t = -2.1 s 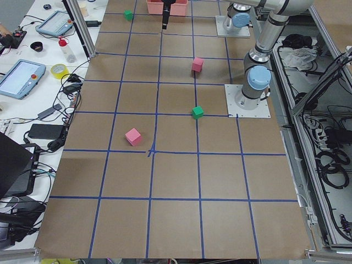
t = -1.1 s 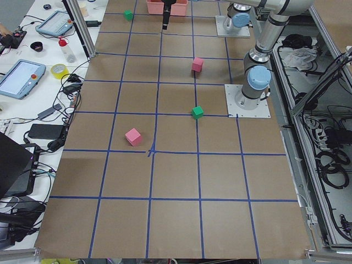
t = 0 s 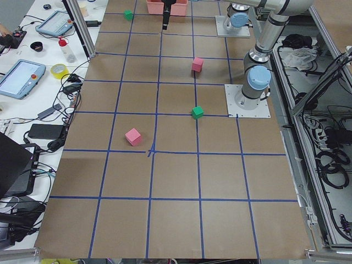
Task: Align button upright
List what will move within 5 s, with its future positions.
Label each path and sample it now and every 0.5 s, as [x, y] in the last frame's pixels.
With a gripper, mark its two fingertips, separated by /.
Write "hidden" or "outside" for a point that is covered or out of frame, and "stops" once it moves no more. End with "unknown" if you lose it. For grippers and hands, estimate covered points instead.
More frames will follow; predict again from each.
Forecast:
robot's right gripper: outside outside outside outside [162, 2]/outside [163, 5]/outside [164, 8]/[165, 1] [166, 10]/[167, 5] [167, 8]/[168, 5] outside outside

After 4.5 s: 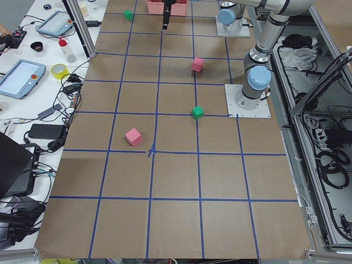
black push button with yellow cap: hidden hidden [153, 4] [146, 31] [146, 40] [147, 50] [147, 57] stops
robot's left gripper: [165, 30]/[166, 20] [165, 30]/[165, 20] [165, 30]/[165, 20] [164, 30]/[165, 20] [165, 30]/[165, 20] [165, 30]/[166, 19] [165, 30]/[166, 19] [166, 31]/[167, 21] [168, 35]/[169, 25] [165, 43]/[167, 33] [159, 52]/[160, 42]
robot's right gripper: outside outside [152, 10]/[152, 7] [145, 35]/[146, 31] [145, 49]/[146, 46] [145, 58]/[146, 55] [146, 60]/[147, 55] [146, 50]/[146, 42] [152, 27]/[152, 20] [162, 4]/outside [164, 0]/outside

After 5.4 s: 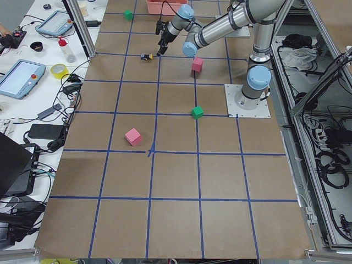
black push button with yellow cap: [147, 57] [147, 57] [147, 57] [147, 57] [147, 57] [146, 56] [145, 52] [143, 49] [150, 46] hidden hidden
robot's left gripper: [158, 56]/[159, 46] [159, 59]/[160, 50] [156, 60]/[157, 52] [153, 59]/[154, 51] [152, 61]/[153, 54] [151, 61]/[151, 56] [150, 60]/[151, 56] [148, 54]/[148, 50] [154, 48]/[153, 43] [165, 42]/[161, 38] [164, 42]/[159, 40]

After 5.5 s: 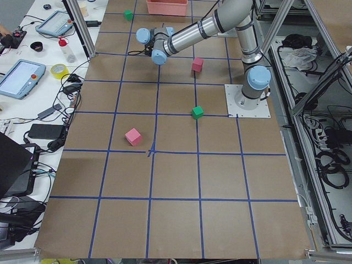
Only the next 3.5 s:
robot's left gripper: [162, 44]/[157, 43] [162, 46]/[156, 46] [164, 46]/[153, 44] [164, 40]/[152, 37] [168, 29]/[157, 20] [170, 28]/[166, 15] [166, 36]/[169, 27] [164, 38]/[167, 29]

